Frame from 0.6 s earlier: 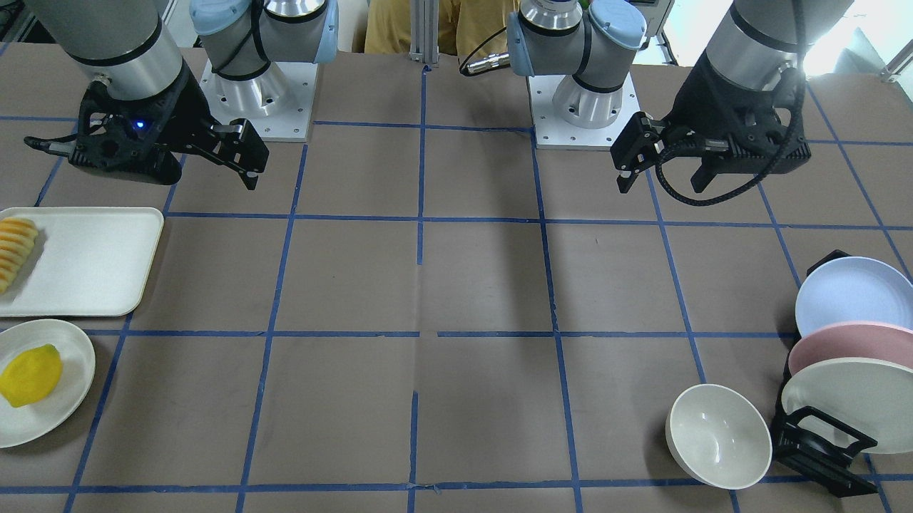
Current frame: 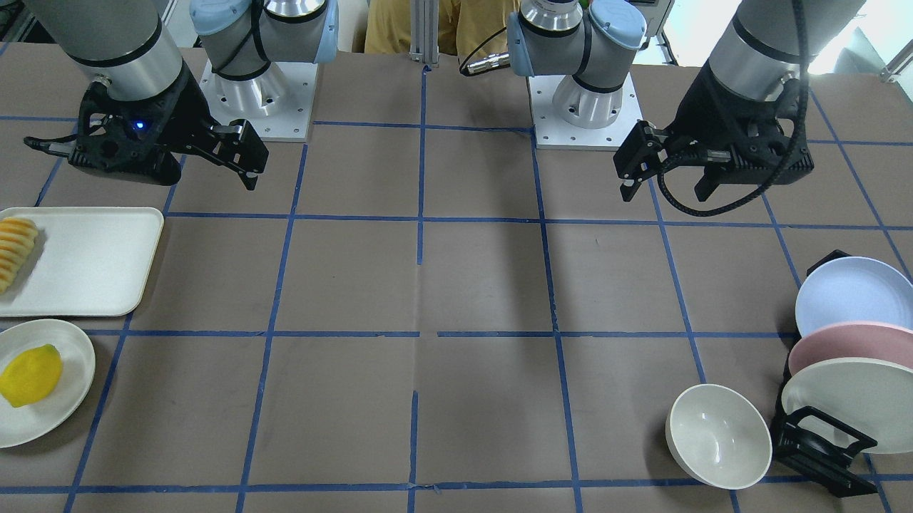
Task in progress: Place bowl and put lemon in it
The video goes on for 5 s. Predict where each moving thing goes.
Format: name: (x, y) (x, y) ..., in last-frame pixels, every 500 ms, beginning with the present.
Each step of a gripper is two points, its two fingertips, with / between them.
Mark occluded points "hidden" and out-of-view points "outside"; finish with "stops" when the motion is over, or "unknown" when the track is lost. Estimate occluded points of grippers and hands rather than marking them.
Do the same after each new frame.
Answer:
white bowl: (719, 436) (719, 436) (719, 436) (719, 436) (719, 436) (719, 436) (706, 434) (689, 430) (649, 418) (533, 378) (418, 338)
yellow lemon: (30, 375) (30, 375) (30, 375) (30, 375) (30, 375) (30, 375) (38, 366) (49, 354) (64, 344) (93, 339) (123, 333)
robot's left gripper: (696, 199)/(628, 199) (776, 294)/(711, 295) (787, 366)/(731, 367) (783, 406)/(730, 407) (779, 425)/(726, 426) (764, 430)/(717, 431) (748, 436)/(729, 436) (746, 437)/(746, 437) (683, 428)/(683, 428) (518, 381)/(518, 381) (463, 337)/(463, 337)
robot's right gripper: (257, 189)/(188, 180) (210, 205)/(142, 192) (88, 252)/(20, 243) (43, 334)/outside (59, 364)/(8, 351) (67, 376)/(17, 364) (58, 382)/(25, 374) (65, 366)/(29, 359) (94, 350)/(57, 341) (119, 344)/(82, 334) (160, 342)/(122, 330)

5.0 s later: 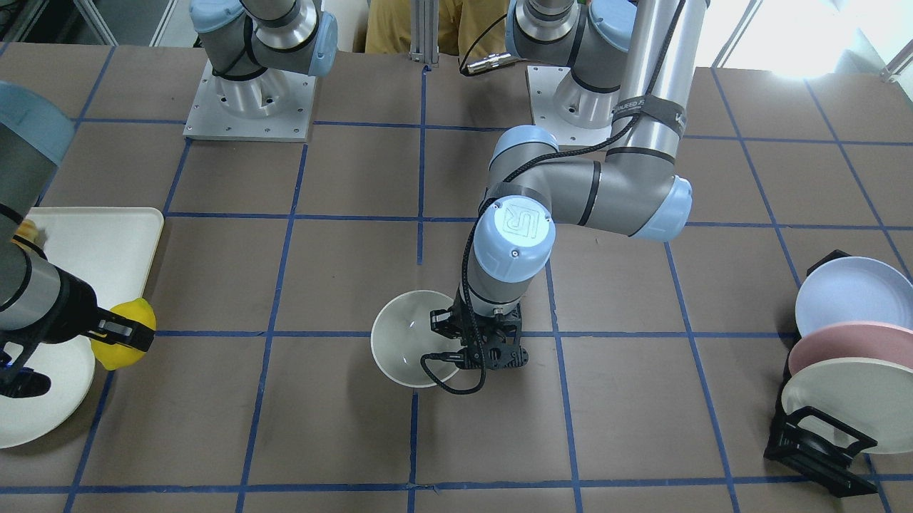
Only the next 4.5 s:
yellow lemon: (123, 333) (180, 326) (238, 319) (336, 327) (371, 334) (405, 341) (415, 343) stops
robot's left gripper: (463, 337)/(463, 337) (465, 336)/(454, 336) (537, 305)/(479, 305) (622, 244)/(556, 243) (645, 222)/(579, 220) (655, 221)/(588, 220) stops
robot's right gripper: (160, 342)/(122, 330) (197, 335)/(158, 325) (297, 322)/(257, 313) (386, 332)/(348, 326) (436, 339)/(401, 334) (436, 336)/(403, 331) (436, 339)/(402, 334) (435, 331)/(381, 323) (362, 274)/(301, 264) (284, 199)/(220, 193)

